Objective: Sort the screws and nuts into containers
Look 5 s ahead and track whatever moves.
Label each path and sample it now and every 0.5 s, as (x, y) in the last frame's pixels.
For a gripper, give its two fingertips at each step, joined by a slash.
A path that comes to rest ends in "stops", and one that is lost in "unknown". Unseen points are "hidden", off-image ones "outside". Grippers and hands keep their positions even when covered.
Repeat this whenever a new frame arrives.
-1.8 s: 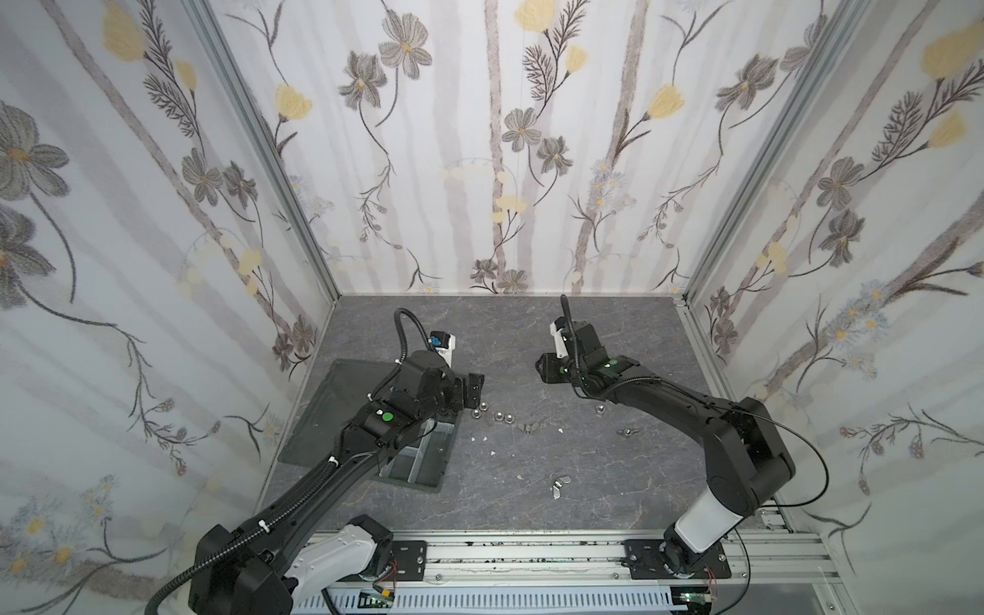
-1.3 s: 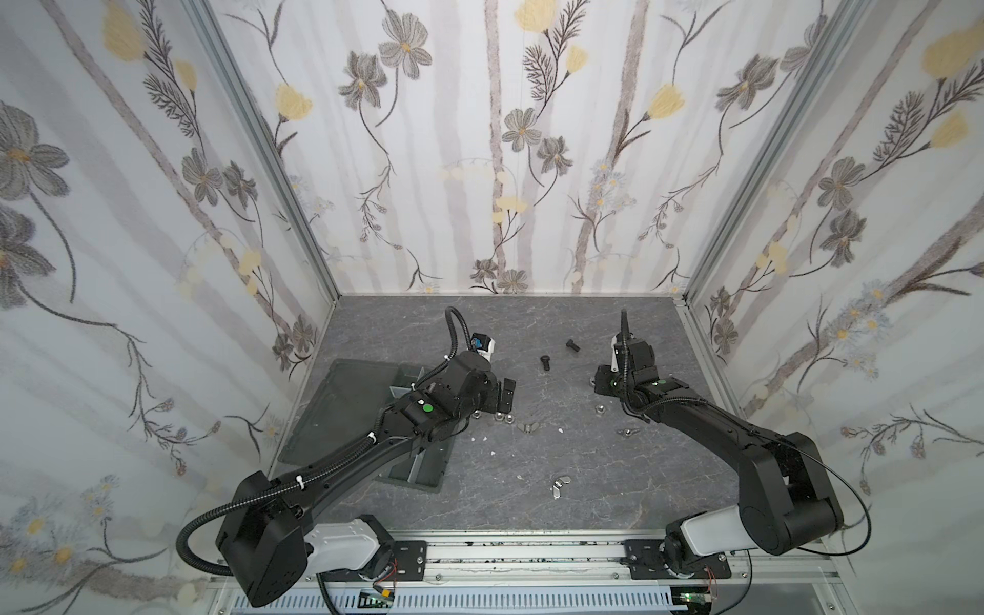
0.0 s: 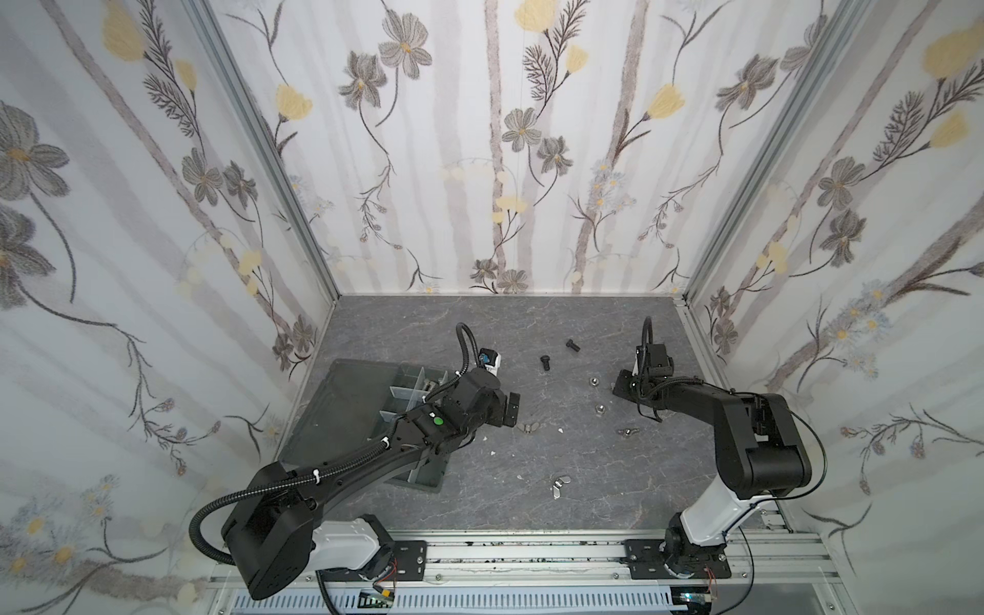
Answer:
robot's left gripper: (479, 388)/(518, 398) (478, 388)/(517, 398) (477, 390)/(516, 400) (477, 390)/(515, 400) (475, 388)/(514, 398) (468, 383)/(508, 392) (446, 385)/(488, 390) (420, 388)/(464, 389) (408, 394)/(453, 394) (403, 397)/(449, 397) (411, 394)/(456, 397)
robot's right gripper: (624, 387)/(624, 387) (622, 381)/(626, 383) (620, 380)/(630, 384) (618, 383)/(627, 386) (620, 383)/(625, 384) (612, 375)/(617, 376) (559, 370)/(564, 370) (510, 376)/(515, 375) (461, 390)/(465, 389) (447, 394)/(454, 392) (452, 389)/(462, 386)

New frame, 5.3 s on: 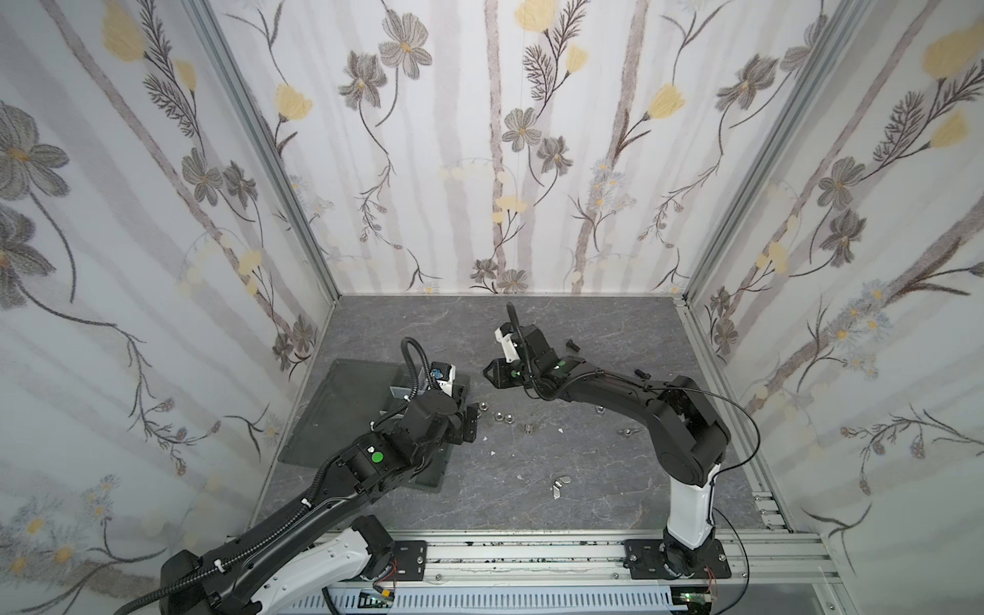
robot's left gripper: (437, 399)/(477, 407) (488, 420)/(517, 434) (522, 440)/(548, 460) (540, 457)/(557, 475) (547, 464)/(566, 486) (549, 473)/(563, 490) (557, 477)/(565, 486) (552, 475)/(564, 490) (554, 480)/(560, 487) (548, 468)/(553, 473) (515, 435)/(521, 439)
robot's right gripper: (484, 373)/(493, 372) (557, 359)/(566, 361) (598, 362)/(607, 366) (610, 364)/(619, 369) stops

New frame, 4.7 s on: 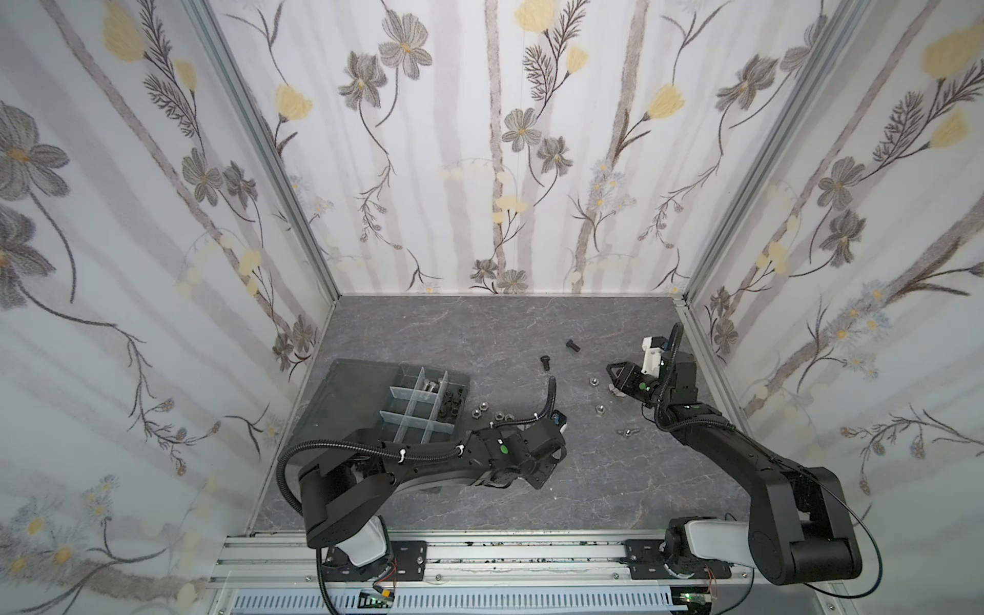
robot's left gripper: (539, 457)/(544, 461) (491, 419)/(497, 421) (446, 404)/(452, 404) (419, 401)/(425, 401) (409, 405)/(421, 403) (407, 392)/(429, 388) (409, 382)/(441, 380) stops
robot's right gripper: (608, 367)/(617, 372) (602, 369)/(611, 373) (594, 370)/(603, 375) (588, 372)/(597, 376) (585, 372)/(593, 375) (584, 368)/(593, 372) (549, 383)/(564, 382) (525, 411)/(542, 403) (514, 425)/(530, 415) (513, 434)/(527, 423) (518, 437)/(527, 429)

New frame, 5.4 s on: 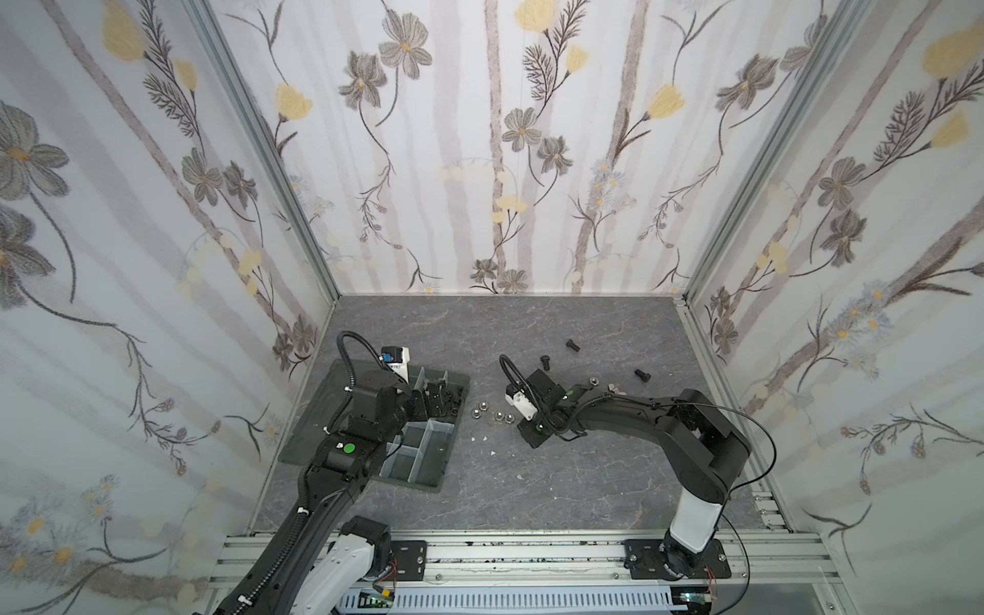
robot's left gripper: (406, 385)/(444, 384) (397, 382)/(438, 380) (385, 381)/(428, 376) (381, 381)/(423, 374) (378, 381)/(421, 373) (376, 380)/(418, 372) (381, 380)/(423, 374) (409, 379)/(449, 379) (454, 382)/(492, 390) (504, 393)/(538, 408) (562, 411)/(590, 433)
robot's right gripper: (524, 434)/(527, 432) (522, 425)/(525, 423) (490, 402)/(492, 400) (460, 398)/(462, 397) (435, 399)/(437, 397) (419, 403)/(421, 402) (417, 400)/(424, 396) (450, 384)/(459, 380) (510, 373)/(519, 371) (571, 373)/(583, 376) (623, 371)/(632, 380)

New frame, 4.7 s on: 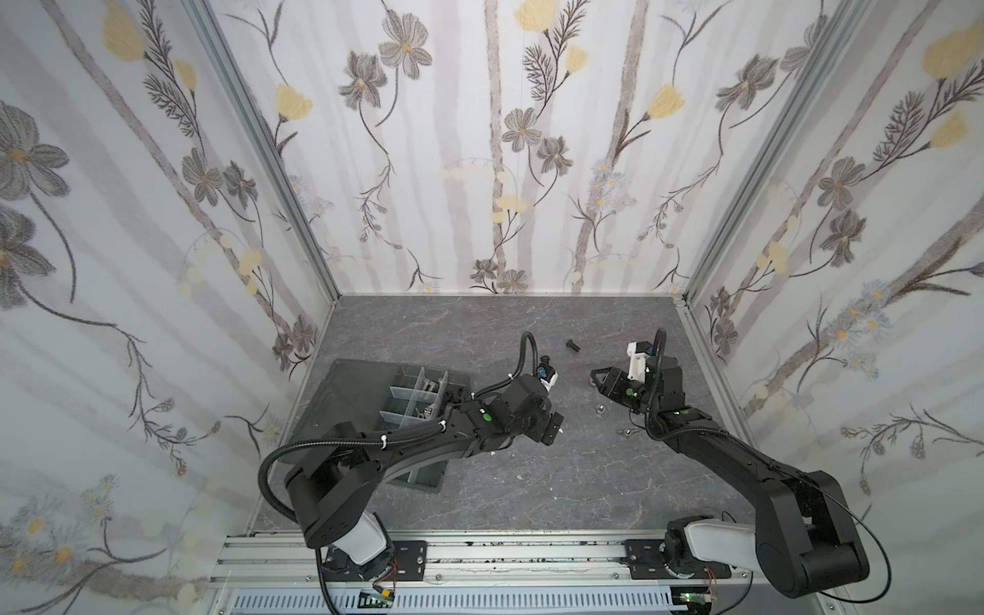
robot's left gripper: (529, 401)/(561, 420) (582, 417)/(607, 441) (605, 420)/(627, 444) (616, 424)/(634, 445) (624, 428)/(634, 441) (629, 431)/(632, 435) (617, 427)/(621, 431) (587, 402)/(592, 406) (527, 389)/(532, 391) (455, 386)/(460, 386) (423, 400)/(428, 399)
robot's right gripper: (592, 373)/(603, 379) (635, 370)/(644, 379) (645, 370)/(653, 379) (650, 369)/(657, 378) (650, 369)/(658, 378) (651, 369)/(658, 378) (647, 371)/(655, 380) (631, 370)/(639, 378) (602, 372)/(611, 378) (567, 377)/(578, 380) (558, 377)/(569, 379)

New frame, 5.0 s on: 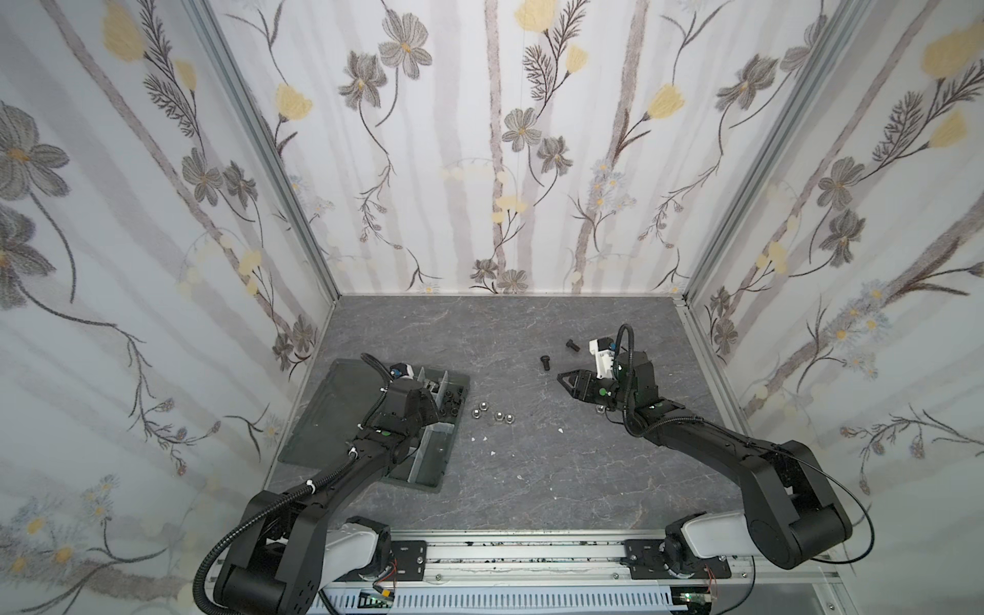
robot's left gripper: (423, 400)/(428, 399) (419, 398)/(423, 397) (411, 394)/(430, 386) (419, 368)/(450, 360) (420, 350)/(458, 347) (414, 364)/(454, 364) (410, 365)/(451, 364) (409, 365)/(449, 364) (408, 365)/(449, 365) (406, 365)/(447, 364) (399, 364)/(441, 362)
robot's right gripper: (558, 377)/(569, 379) (557, 380)/(567, 382) (557, 376)/(570, 378) (597, 376)/(615, 383) (607, 378)/(625, 387) (604, 376)/(622, 384) (602, 383)/(617, 389) (606, 386)/(616, 388) (609, 386)/(614, 387) (593, 375)/(597, 375) (533, 360)/(537, 360)

